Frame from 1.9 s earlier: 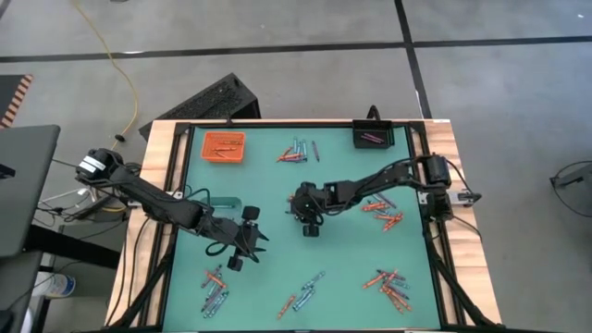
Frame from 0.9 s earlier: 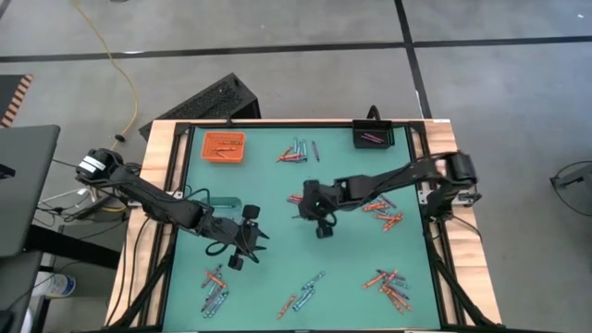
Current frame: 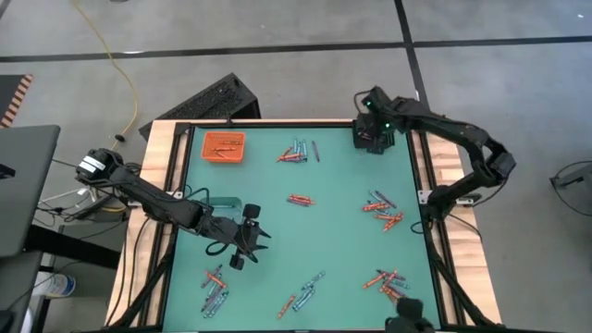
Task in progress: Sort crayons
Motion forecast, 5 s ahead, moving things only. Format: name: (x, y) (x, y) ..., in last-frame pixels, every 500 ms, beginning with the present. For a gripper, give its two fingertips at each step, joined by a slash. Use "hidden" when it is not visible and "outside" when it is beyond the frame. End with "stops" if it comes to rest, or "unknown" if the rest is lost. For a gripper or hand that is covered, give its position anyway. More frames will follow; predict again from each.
purple crayon: (298, 203) (298, 203) (298, 203) (298, 203) (298, 203) (298, 203) (298, 203) (299, 202) (298, 204) (293, 212) (292, 216)
orange crayon: (300, 197) (300, 197) (300, 197) (300, 197) (300, 197) (300, 197) (300, 197) (302, 193) (301, 181) (300, 169) (300, 166)
orange crayon: (302, 201) (302, 201) (302, 201) (302, 201) (302, 201) (302, 201) (304, 201) (305, 197) (304, 185) (304, 172) (304, 168)
robot's left gripper: (271, 239)/(268, 247) (273, 233)/(271, 242) (274, 232)/(272, 240) (278, 203)/(277, 211) (286, 200)/(285, 207) (288, 197)/(287, 204) (289, 198)/(288, 204) (288, 200)/(288, 203) (285, 205)/(285, 205) (285, 208)/(285, 208) (283, 212)/(283, 212)
robot's right gripper: (368, 130)/(368, 130) (376, 121)/(376, 121) (374, 135)/(375, 132) (373, 126)/(378, 118) (354, 141)/(358, 132) (348, 169)/(351, 159) (346, 176)/(348, 165) (346, 180)/(348, 169) (345, 179)/(348, 168) (334, 182)/(337, 172) (316, 204)/(318, 193)

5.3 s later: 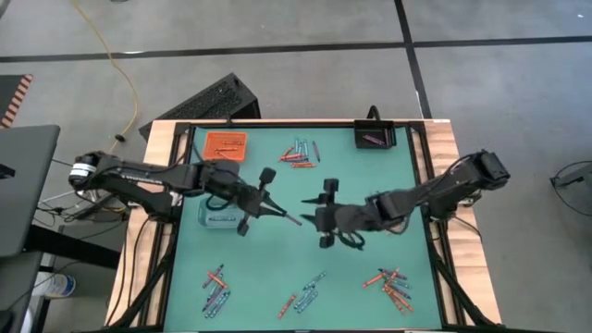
purple crayon: (291, 219) (291, 224) (295, 235) (353, 269) hidden hidden hidden hidden hidden hidden hidden
robot's left gripper: (285, 215)/(285, 215) (287, 219)/(287, 219) (288, 225)/(288, 225) (287, 226)/(287, 226) (282, 228)/(281, 229) (284, 232)/(282, 236) stops
robot's right gripper: (300, 214)/(301, 202) (295, 235)/(295, 221) (293, 242)/(292, 227) (301, 232)/(301, 223) (370, 222)/(377, 212) (377, 251)/(386, 245) (371, 263)/(380, 258) (362, 266)/(370, 260) (359, 270)/(358, 261) (357, 263)/(352, 256) (354, 261)/(353, 260)

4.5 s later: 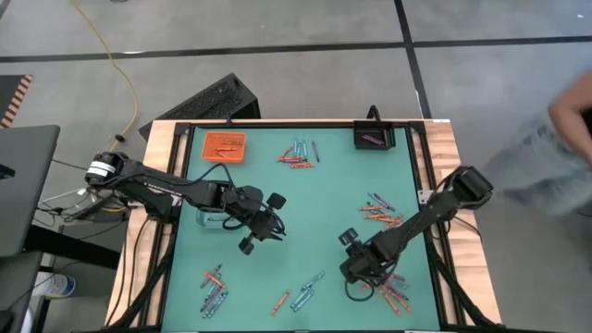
robot's left gripper: (285, 236)/(283, 239) (285, 236)/(283, 239) (284, 236)/(282, 239) (283, 236)/(281, 239) (278, 240)/(276, 243) (277, 240)/(275, 243) (277, 240)/(275, 243) (273, 246)/(271, 249) (271, 257)/(268, 263) (272, 284)/(270, 293) (279, 305)/(279, 315)
robot's right gripper: (357, 263)/(352, 256) (354, 261)/(353, 260) (349, 260)/(348, 260) (332, 218)/(332, 218) (344, 155)/(344, 155) (368, 127)/(368, 127) (373, 134)/(373, 134) (377, 134)/(379, 127) (367, 138)/(370, 129) (347, 154)/(349, 145) (341, 186)/(343, 175)

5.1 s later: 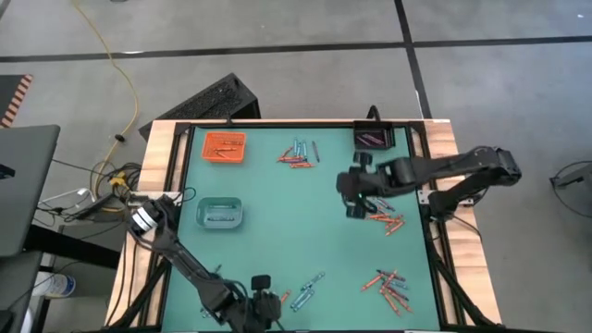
orange crayon: (280, 302) (282, 302) (283, 302) (285, 302) (281, 296) (269, 274) (260, 229) (247, 183) (236, 171) (225, 158) (217, 148)
teal crayon: (301, 298) (301, 298) (302, 298) (306, 300) (313, 306) stops
teal crayon: (304, 300) (305, 300) (305, 300) (309, 302) (317, 307) stops
robot's left gripper: (281, 308)/(280, 317) (280, 301)/(281, 309) (280, 299)/(282, 307) (279, 298)/(279, 299) (278, 299)/(278, 299) (267, 275)/(267, 275) (259, 226)/(259, 226) (242, 179)/(242, 179) (228, 156)/(228, 156) (223, 144)/(223, 144) (228, 141)/(230, 144)
robot's right gripper: (341, 192)/(343, 181) (348, 216)/(350, 204) (351, 230)/(353, 218) (351, 235)/(353, 223) (351, 236)/(353, 224) (343, 236)/(344, 224) (332, 234)/(334, 224) (332, 242)/(335, 232) (330, 241)/(332, 232) (323, 249)/(323, 239) (317, 279)/(313, 268)

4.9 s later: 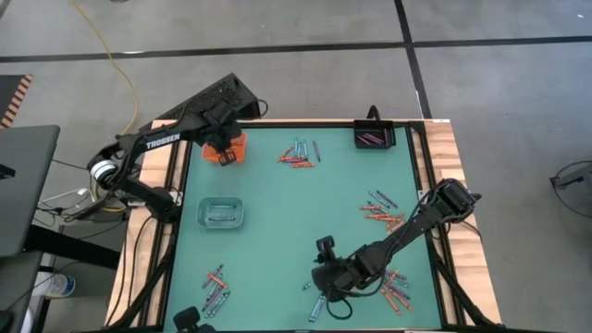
teal crayon: (314, 280) (314, 280) (314, 280) (314, 280) (313, 280) (295, 266) (283, 257) (277, 254) (274, 256) (274, 255) (275, 243)
robot's left gripper: (227, 141)/(227, 143) (238, 149)/(240, 156) (245, 188)/(245, 196) (245, 206)/(244, 214) (251, 225)/(249, 233) (253, 234)/(252, 243) (265, 242)/(265, 251) (271, 253)/(271, 263) (270, 256)/(271, 264) (272, 258)/(272, 262) (274, 253)/(274, 253)
robot's right gripper: (317, 273)/(314, 262) (319, 281)/(314, 271) (320, 285)/(315, 275) (318, 280)/(317, 278) (316, 277)/(316, 277) (301, 264)/(301, 263) (285, 252)/(285, 252) (278, 250)/(278, 250) (277, 249)/(277, 249) (276, 249)/(276, 249) (279, 242)/(278, 236)

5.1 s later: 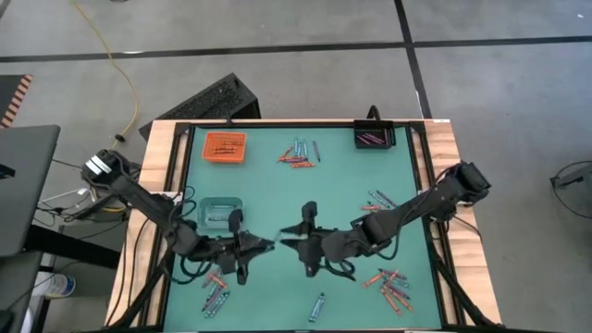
teal crayon: (276, 240) (247, 222) (225, 207) hidden hidden hidden hidden hidden hidden hidden hidden
robot's left gripper: (273, 243)/(273, 243) (237, 193)/(237, 194) (227, 197)/(227, 197) (225, 205)/(225, 207) (225, 209)/(225, 211) (227, 206)/(227, 216) (251, 209)/(250, 221) (261, 219)/(260, 231) stops
robot's right gripper: (282, 240)/(281, 230) (319, 238)/(319, 225) (339, 252)/(339, 241) (337, 283)/(334, 272) (335, 295)/(330, 285) (330, 306)/(323, 297) (331, 308)/(325, 302) (326, 308)/(320, 302) (326, 311)/(320, 305) (326, 308)/(324, 305) (330, 309)/(330, 309)

